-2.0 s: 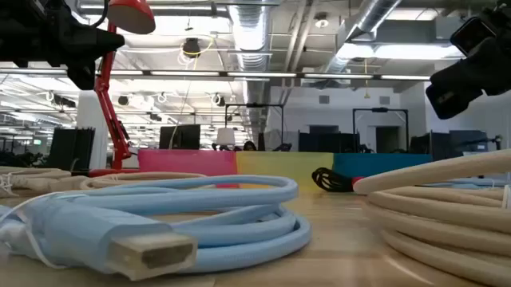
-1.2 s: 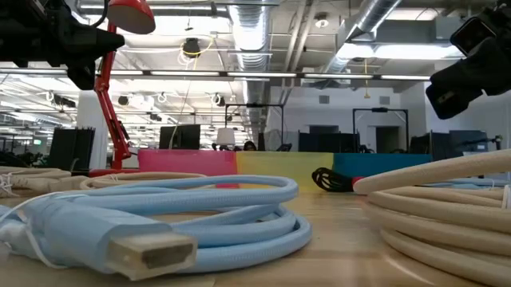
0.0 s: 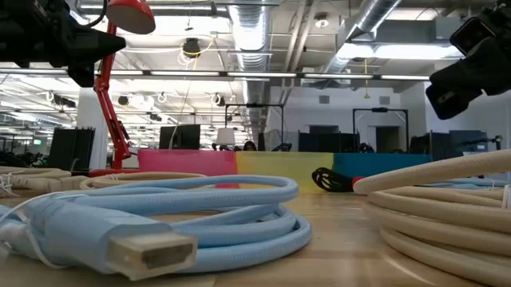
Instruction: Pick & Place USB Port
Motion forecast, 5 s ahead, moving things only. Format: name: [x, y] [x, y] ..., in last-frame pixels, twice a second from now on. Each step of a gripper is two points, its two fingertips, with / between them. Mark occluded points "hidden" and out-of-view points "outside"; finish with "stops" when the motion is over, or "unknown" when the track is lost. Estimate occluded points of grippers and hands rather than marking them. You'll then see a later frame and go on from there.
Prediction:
black cable with red tie: [359, 181] [359, 181] [359, 181] [359, 181] [359, 181] [359, 181] [359, 181] [359, 181] [359, 181] [350, 165] [348, 124]
robot's left gripper: [125, 43]/[124, 42] [124, 35]/[124, 34] [125, 33]/[125, 32] [150, 17]/[150, 17] [165, 19]/[165, 19] [161, 37]/[161, 37] [161, 47]/[161, 46] stops
robot's right gripper: [432, 80]/[432, 80] [424, 80]/[424, 80] [407, 58]/[407, 58] [403, 81]/[403, 81] [383, 107]/[383, 107] [366, 114]/[366, 114] [370, 149]/[370, 149] [363, 160]/[374, 164] [376, 201]/[387, 200] [369, 177]/[370, 178] [344, 106]/[346, 107]

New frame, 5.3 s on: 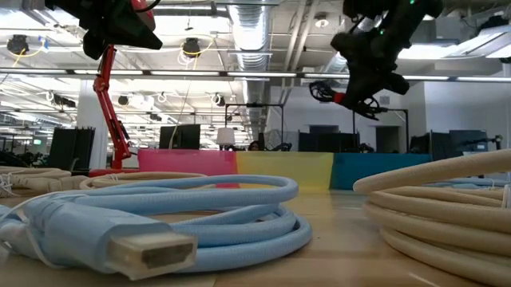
robot's left gripper: [162, 46]/[162, 46] [162, 46]/[162, 46] [162, 46]/[162, 46] [162, 46]/[162, 46] [162, 46]/[162, 46] [162, 46]/[162, 46] [162, 46]/[162, 46] [162, 46]/[162, 46] [162, 45]/[162, 45] [167, 34]/[167, 34] [162, 28]/[162, 28]
robot's right gripper: [346, 109]/[348, 110] [359, 150]/[361, 150] [361, 182]/[362, 182] [357, 184]/[361, 183] [355, 174]/[365, 174] [332, 124]/[337, 128] [330, 94]/[331, 98] [330, 83]/[330, 88] [323, 74]/[323, 79] [300, 50]/[300, 56] [296, 35]/[297, 43]

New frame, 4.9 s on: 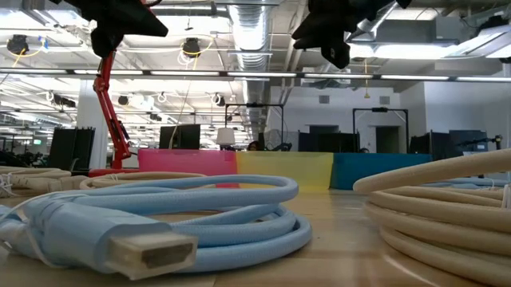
coiled beige cable: [144, 183] [144, 183] [144, 183] [144, 183] [144, 183] [144, 183] [144, 183] [160, 153] [178, 121] [194, 98] [200, 135]
robot's left gripper: [167, 32]/[167, 32] [172, 38]/[172, 38] [166, 81]/[166, 81] [159, 120]/[160, 120] [145, 156]/[147, 153] [140, 182]/[145, 182] [140, 192]/[143, 193] [164, 146]/[165, 145] [184, 85]/[186, 84] [180, 99]/[181, 99] [186, 140]/[187, 140]
robot's right gripper: [295, 38]/[296, 46] [310, 32]/[310, 41] [340, 62]/[341, 69] [339, 70]/[341, 76] stops

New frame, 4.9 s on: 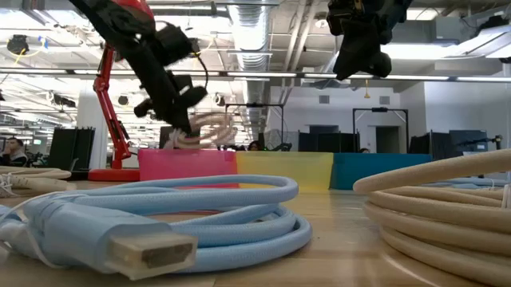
coiled beige cable: [200, 132] [200, 155] hidden hidden hidden hidden hidden hidden hidden hidden hidden
robot's left gripper: [186, 134]/[188, 134] [186, 159]/[187, 159] [182, 156]/[188, 157] [200, 131]/[204, 130] [211, 50]/[211, 50] [209, 31]/[209, 30] stops
robot's right gripper: [336, 73]/[339, 78] [336, 73]/[339, 78] [336, 73]/[339, 79] [337, 73]/[339, 79] [336, 73]/[338, 78] [352, 74]/[354, 80] [425, 92]/[431, 94] [424, 94]/[432, 97] [429, 130]/[442, 132] [435, 166]/[447, 169] [439, 186]/[451, 190]

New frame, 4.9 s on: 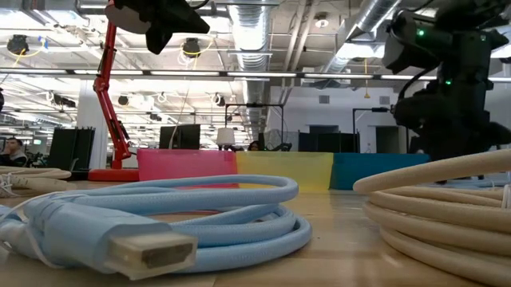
coiled light blue cable: [465, 187] [466, 187] [443, 166] [389, 110] [342, 91] [302, 110] [283, 132] hidden hidden hidden hidden
robot's right gripper: [441, 184]/[453, 187] [441, 189]/[447, 191] [430, 172]/[431, 172] [372, 92]/[372, 92] [325, 73]/[325, 73] [277, 96]/[277, 96] [266, 142]/[266, 142] [265, 159]/[265, 159] [261, 157]/[265, 158] [278, 81]/[280, 85] [359, 18]/[358, 25]

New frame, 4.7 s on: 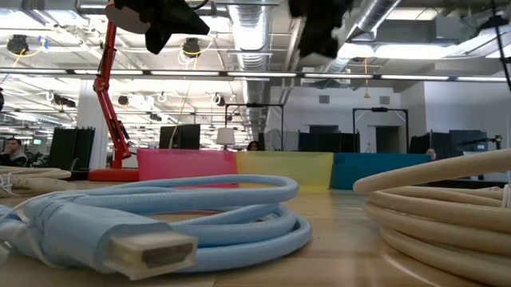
coiled beige cable: hidden hidden hidden hidden hidden hidden hidden hidden [465, 31] [361, 50] [290, 48]
coiled beige cable with white tie: [455, 218] [455, 218] [455, 218] [455, 218] [455, 218] [455, 218] [449, 218] [436, 218] stops
robot's left gripper: [208, 32]/[209, 31] [208, 32]/[209, 31] [208, 32]/[209, 31] [208, 32]/[209, 31] [208, 32]/[209, 31] [208, 32]/[209, 31] [208, 32]/[209, 31] [208, 32]/[209, 31] [208, 32]/[209, 31] [209, 40]/[211, 32] [210, 38]/[216, 13]
robot's right gripper: [303, 50]/[303, 55] [396, 12]/[395, 19] [464, 42]/[461, 47] outside outside outside outside outside [477, 66]/[476, 69] [364, 72]/[364, 74] [305, 61]/[306, 62]

